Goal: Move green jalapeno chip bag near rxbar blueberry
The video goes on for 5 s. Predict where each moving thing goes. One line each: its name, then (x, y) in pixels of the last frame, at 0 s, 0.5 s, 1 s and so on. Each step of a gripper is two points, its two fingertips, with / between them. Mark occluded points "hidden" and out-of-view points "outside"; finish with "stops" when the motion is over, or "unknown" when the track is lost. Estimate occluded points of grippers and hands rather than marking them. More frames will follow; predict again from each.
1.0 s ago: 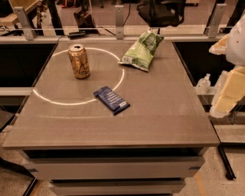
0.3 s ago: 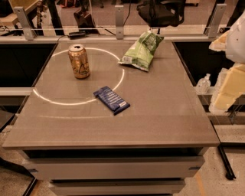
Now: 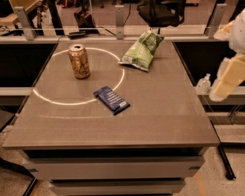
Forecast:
robot gripper: (214, 98)/(214, 36) (215, 82)/(224, 22) (213, 63)/(239, 9) (194, 55)/(230, 15) (184, 54)/(219, 20) (177, 57)/(211, 26) (166, 59)/(197, 33) (155, 59)/(183, 37) (144, 57)/(171, 37) (139, 58)/(163, 38) (136, 57)/(159, 38)

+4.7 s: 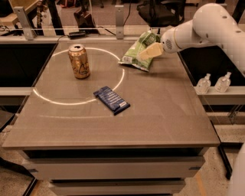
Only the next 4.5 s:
green jalapeno chip bag: (142, 52) (141, 51) (140, 50) (139, 48) (139, 46) (142, 49) (141, 51) (136, 54) (132, 57) (128, 65)
robot gripper: (138, 58)/(162, 38) (135, 56)/(158, 38) (133, 56)/(153, 38) (133, 55)/(147, 42) (134, 54)/(140, 49) (140, 57)/(146, 48) (139, 60)/(145, 50) (135, 62)/(141, 52) (131, 65)/(137, 55) (126, 72)/(132, 61)

